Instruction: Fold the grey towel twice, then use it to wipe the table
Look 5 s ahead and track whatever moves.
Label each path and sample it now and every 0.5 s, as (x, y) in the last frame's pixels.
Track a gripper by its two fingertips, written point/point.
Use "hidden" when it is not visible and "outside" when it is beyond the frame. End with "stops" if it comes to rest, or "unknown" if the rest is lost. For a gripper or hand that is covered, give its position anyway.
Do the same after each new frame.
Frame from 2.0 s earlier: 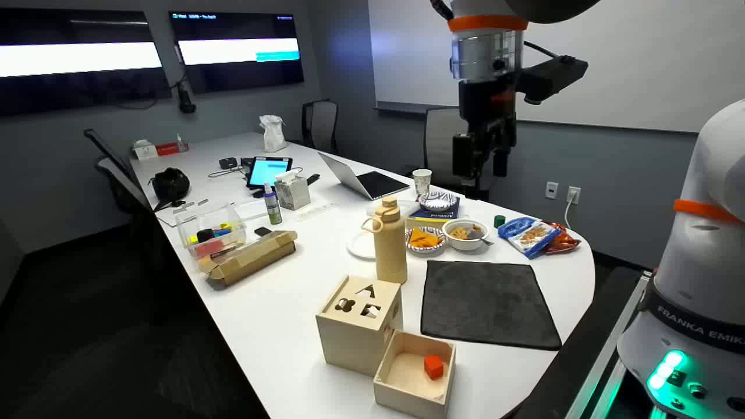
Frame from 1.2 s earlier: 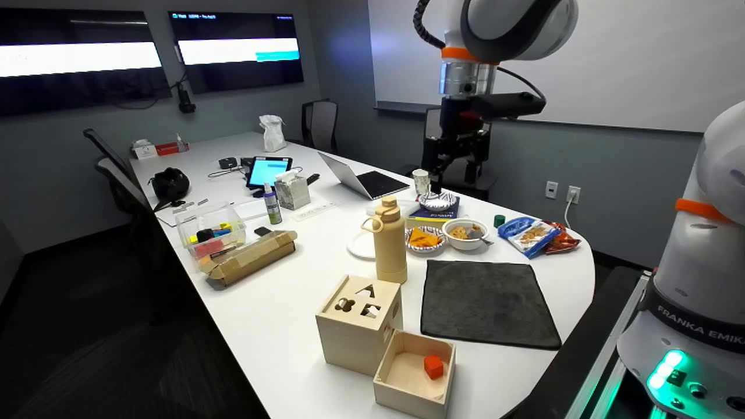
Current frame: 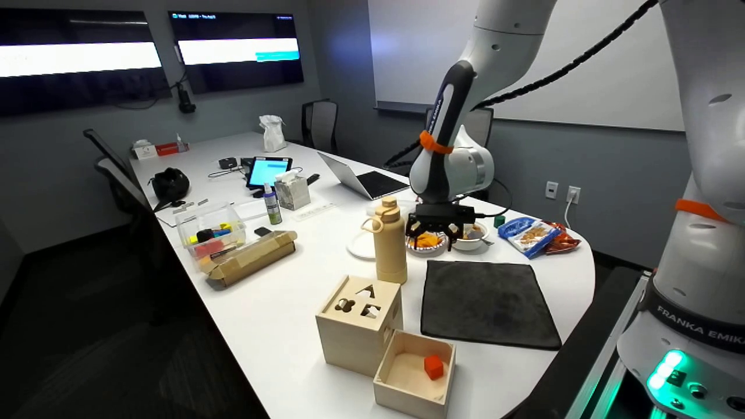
gripper: (447, 249)/(416, 248) (445, 252)/(416, 250) (449, 262)/(421, 259) (447, 265)/(420, 262) (446, 264)/(421, 261) (435, 265)/(425, 264) (435, 263)/(433, 263) (442, 264)/(439, 264) (447, 260)/(444, 260) (470, 270)/(468, 270) (490, 270)/(487, 269)

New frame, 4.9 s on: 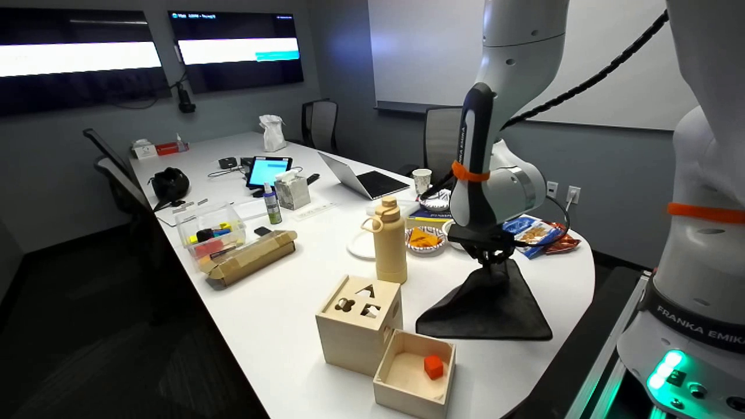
gripper: (488, 272)/(485, 271) (493, 272)/(491, 272) (502, 286)/(499, 286) (522, 298)/(519, 297) (525, 298)/(522, 298) (525, 308)/(522, 308) (523, 309)/(508, 310) (537, 293)/(502, 294) (540, 275)/(506, 270) (541, 272)/(510, 266) (548, 276)/(519, 270)

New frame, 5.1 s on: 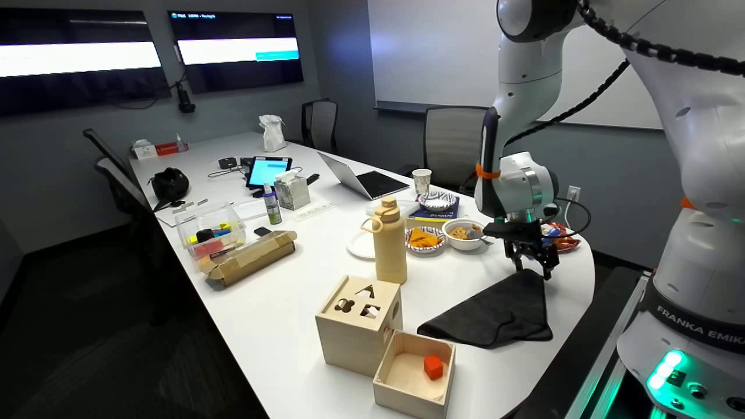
dark grey towel: (495, 314) (495, 314) (496, 312) (496, 310) (496, 309) (490, 313) (488, 317) (483, 319) (477, 320) (471, 323) (469, 324)
gripper: (547, 278)/(520, 272) (537, 279)/(526, 277) (538, 271)/(538, 270) (526, 261)/(525, 261) (505, 262)/(504, 262) (490, 273)/(489, 273) (475, 284)/(474, 284) (463, 295)/(462, 295) (457, 301)/(456, 301) (447, 310)/(446, 310) (439, 313)/(419, 312)

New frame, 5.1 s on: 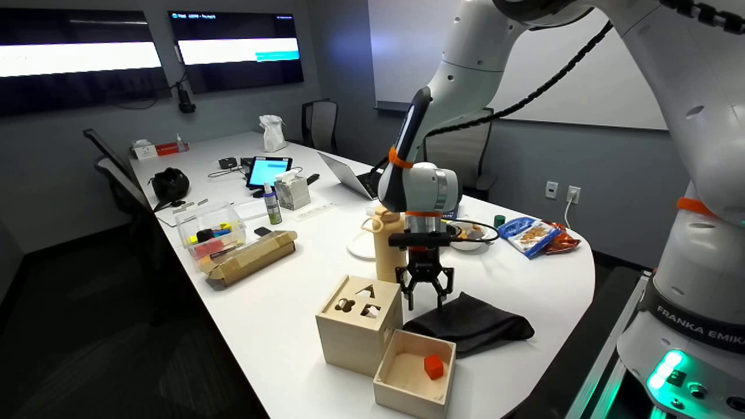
dark grey towel: (468, 325) (468, 325) (468, 325) (468, 325) (468, 325) (469, 324) (474, 324) (481, 324) (487, 323) (492, 321) (496, 320)
gripper: (439, 312)/(414, 310) (446, 306)/(411, 304) (446, 315)/(410, 314) (435, 321)/(409, 321) (420, 323)/(416, 323) (420, 320)/(419, 320) (430, 309)/(429, 308) (455, 306)/(454, 306) (480, 303)/(479, 303) (496, 300)/(495, 300) (507, 307)/(506, 306)

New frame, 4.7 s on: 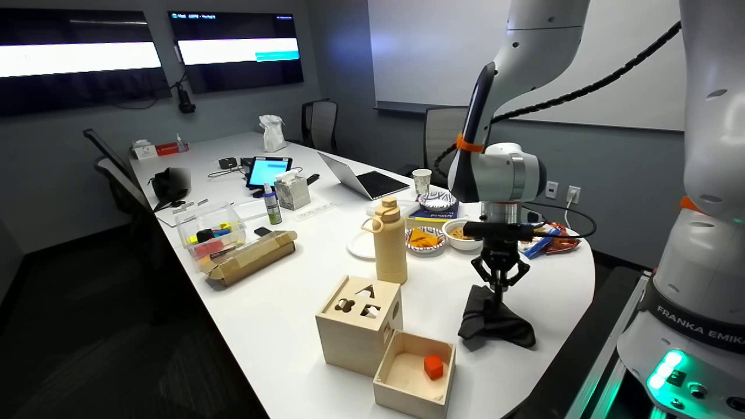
gripper: (499, 301)/(498, 301) (510, 308)/(509, 308) (516, 305)/(515, 304) (529, 310)/(523, 310) (553, 309)/(523, 308) (541, 288)/(502, 286) (515, 289)/(476, 284) (511, 304)/(473, 295) (517, 311)/(479, 302) (503, 322)/(484, 317) (488, 315)/(483, 314)

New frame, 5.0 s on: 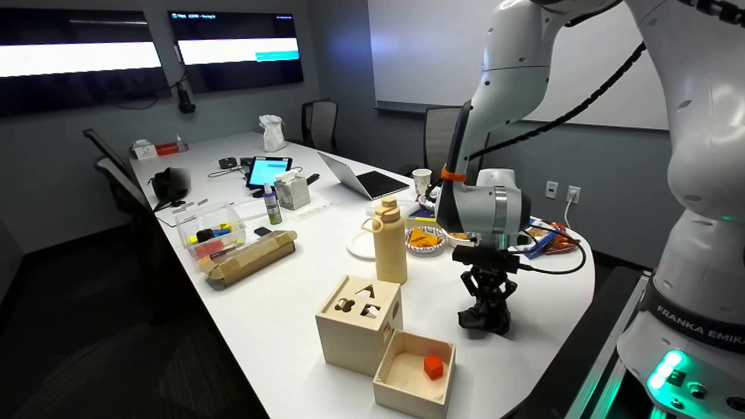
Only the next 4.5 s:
dark grey towel: (485, 313) (451, 298) (456, 294) (464, 290) (465, 287) (452, 297) (485, 305) (481, 294) (470, 279) (444, 289)
gripper: (488, 315)/(483, 314) (453, 298)/(449, 297) (448, 299)/(445, 297) (465, 297)/(462, 296) (469, 288)/(466, 286) (453, 299)/(450, 297) (488, 309)/(484, 307) (521, 293)/(517, 291) (475, 281)/(473, 279) (447, 289)/(444, 288)

